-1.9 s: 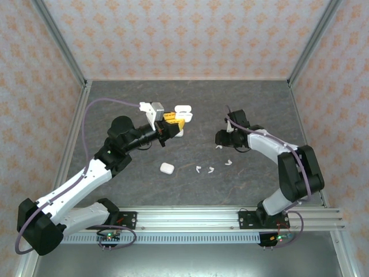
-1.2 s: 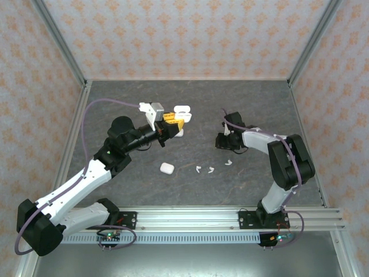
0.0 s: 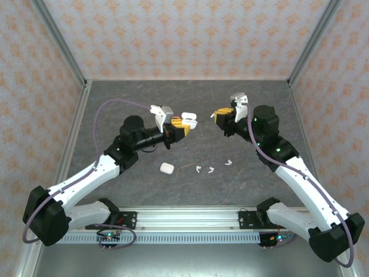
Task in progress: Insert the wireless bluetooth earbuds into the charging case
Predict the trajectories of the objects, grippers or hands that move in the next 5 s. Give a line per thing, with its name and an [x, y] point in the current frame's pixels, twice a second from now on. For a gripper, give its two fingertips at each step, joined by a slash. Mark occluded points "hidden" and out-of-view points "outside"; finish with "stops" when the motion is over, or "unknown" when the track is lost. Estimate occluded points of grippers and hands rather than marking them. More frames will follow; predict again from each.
white charging case: [189, 121] [192, 125] [191, 125] [191, 125] [191, 125] [190, 122] [183, 115] stops
white earbud: [213, 115] [195, 121] [191, 122] [189, 123] [190, 123] [187, 122] [180, 117] stops
robot's left gripper: [187, 124]/[189, 126] [190, 127]/[191, 129] [190, 128]/[191, 130] [190, 128]/[192, 131] [191, 129]/[192, 131] [188, 125]/[189, 127] [181, 119]/[183, 121] stops
robot's right gripper: [216, 113]/[218, 112] [198, 116]/[200, 114] [193, 120]/[195, 117] [190, 123]/[192, 121] [187, 125]/[191, 118] [196, 110]/[205, 103] [221, 123]/[233, 125] [228, 154]/[237, 157] [227, 158]/[235, 160] [225, 161]/[234, 163] [229, 162]/[236, 163]

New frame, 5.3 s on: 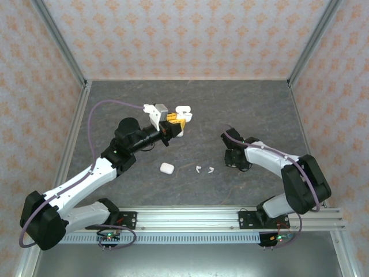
white earbud: [232, 165] [232, 166] hidden hidden [221, 159] [221, 159] [225, 163] [228, 164] [225, 159] stops
robot's right gripper: [232, 163]/[237, 164] [228, 162]/[236, 164] [226, 161]/[234, 163] [222, 158]/[230, 159] [216, 154]/[224, 155] [219, 155]/[227, 156] [219, 159]/[229, 160] [224, 162]/[233, 163] [220, 154]/[229, 155] [220, 157]/[227, 157] [220, 155]/[224, 155]

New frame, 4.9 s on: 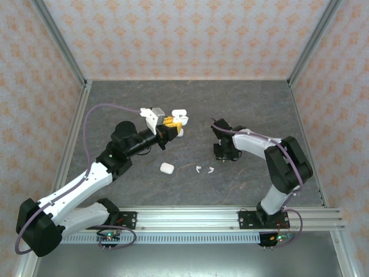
white charging case: [180, 118] [185, 116] [189, 114] [191, 114] [192, 114] [192, 114] [192, 114] [192, 114] [192, 118] [189, 122] [186, 126]
white earbud: [177, 119] [182, 116] [186, 115] [188, 114] [189, 115] [189, 115] [189, 114] [189, 114] hidden hidden hidden
white earbud: [223, 159] hidden hidden hidden hidden hidden [195, 114] [194, 114] hidden hidden hidden
robot's left gripper: [178, 121]/[180, 123] [182, 117]/[184, 119] [188, 117]/[190, 119] [190, 117]/[192, 119] [191, 117]/[193, 119] [191, 117]/[193, 119] [191, 117]/[193, 119] [191, 116]/[193, 118] [193, 118]/[195, 120] [193, 119]/[195, 121] [188, 118]/[190, 120]
robot's right gripper: [220, 157]/[225, 157] [216, 130]/[221, 130] [204, 110]/[208, 110] [198, 106]/[202, 105] [197, 110]/[201, 110] [195, 111]/[200, 111] [193, 108]/[203, 107] [195, 111]/[207, 111] [188, 111]/[196, 110] [194, 115]/[203, 111] [214, 118]/[232, 117]

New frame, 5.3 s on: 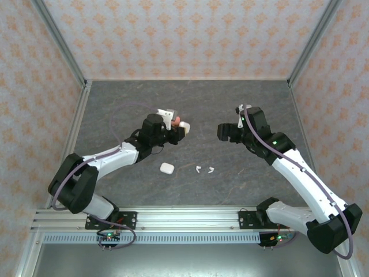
white charging case: [184, 128] [182, 141] [179, 145] [179, 145] hidden hidden hidden hidden [179, 145] stops
white charging case: [167, 168] [167, 168] [167, 168] [167, 168] hidden hidden hidden [175, 144] [181, 123] stops
robot's left gripper: [182, 129]/[185, 129] [180, 143]/[182, 143] [178, 145]/[183, 144] [162, 133]/[175, 132] [137, 127]/[151, 121] [135, 129]/[149, 123] [135, 129]/[149, 123] [139, 124]/[152, 120] [163, 115]/[170, 117] [177, 122]/[184, 126] [181, 126]/[184, 128]
robot's right gripper: [222, 128]/[241, 128] [222, 130]/[241, 129] [213, 133]/[233, 132] [193, 148]/[210, 143] [165, 169]/[180, 156] [166, 180]/[176, 165] [166, 173]/[172, 166] [176, 147]/[182, 141] [183, 129]/[190, 120] stops

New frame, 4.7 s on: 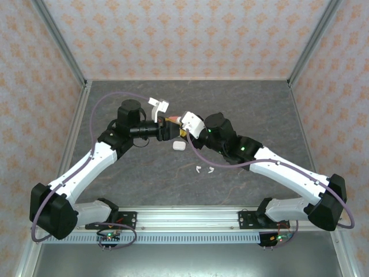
robot's left gripper: [180, 125]/[185, 128] [181, 126]/[182, 127] [177, 124]/[179, 126] [179, 120]/[180, 122] [179, 120]/[181, 122] [179, 121]/[181, 123] [181, 124]/[182, 126] [179, 123]/[181, 126] [176, 125]/[177, 128] stops
robot's right gripper: [183, 130]/[189, 121] [186, 133]/[198, 117] [195, 125]/[208, 113] [188, 120]/[199, 110] [189, 115]/[200, 105] [187, 111]/[199, 102] [188, 108]/[200, 101] [203, 113]/[214, 109] [198, 153]/[206, 152] [192, 167]/[199, 164] [194, 168]/[200, 166]

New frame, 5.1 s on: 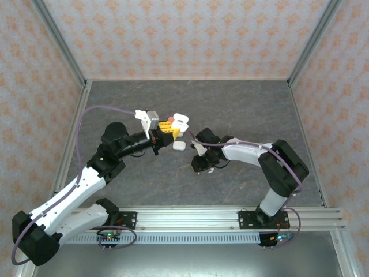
white charging case: [180, 122] [180, 122] [179, 117] [182, 117] stops
white earbud: [198, 171] [199, 170] [202, 129] [195, 123] [187, 117] [183, 116] stops
robot's left gripper: [177, 127]/[178, 129] [177, 126]/[178, 129] [176, 122]/[178, 124] [183, 121]/[185, 123] stops
robot's right gripper: [195, 168]/[200, 166] [197, 167]/[200, 166] [203, 126]/[206, 126] [195, 105]/[198, 105] [189, 108]/[192, 108] [184, 112]/[187, 112] [185, 109]/[193, 107] [214, 114]/[224, 115] [212, 159]/[220, 160] [209, 164]/[217, 164] [208, 167]/[213, 167]

